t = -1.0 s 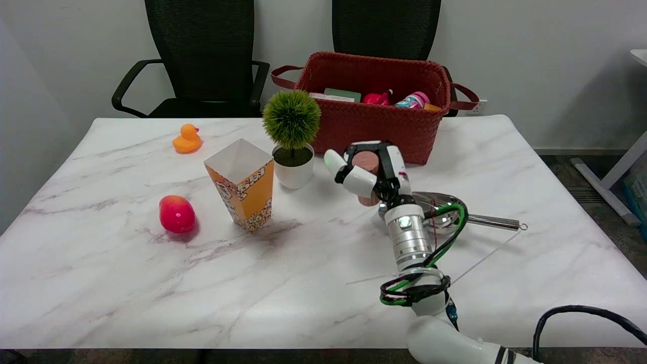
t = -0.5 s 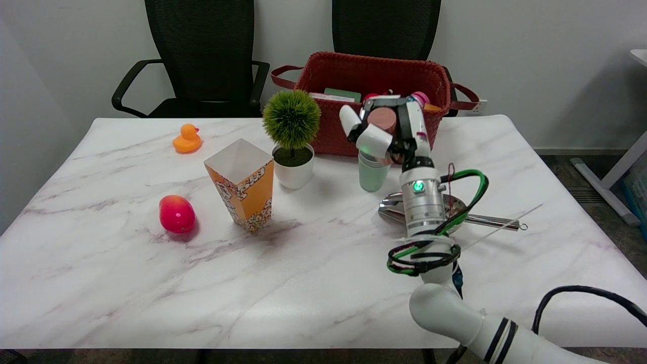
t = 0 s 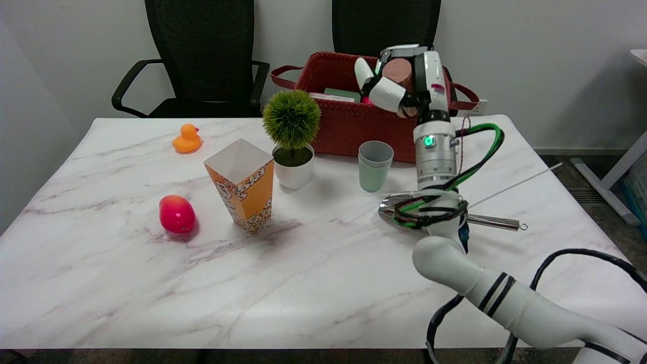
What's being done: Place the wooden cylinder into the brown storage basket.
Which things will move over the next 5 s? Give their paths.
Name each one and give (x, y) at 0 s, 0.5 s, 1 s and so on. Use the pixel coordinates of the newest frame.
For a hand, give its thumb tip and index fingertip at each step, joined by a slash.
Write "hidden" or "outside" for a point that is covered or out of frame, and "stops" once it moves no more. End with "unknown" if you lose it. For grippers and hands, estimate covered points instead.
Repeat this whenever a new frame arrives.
wooden cylinder: (398, 87) (398, 75) (398, 62) (398, 55) (396, 69) (395, 82) (393, 88) hidden hidden hidden hidden
white five-fingered robot hand: (360, 62)/(379, 63) (362, 54)/(381, 53) (365, 47)/(383, 43) (367, 45)/(384, 38) (367, 65)/(386, 54) (368, 85)/(387, 69) (361, 97)/(387, 63) (352, 102)/(389, 41) (360, 82)/(408, 24) (388, 44)/(450, 9) (417, 31)/(505, 0)

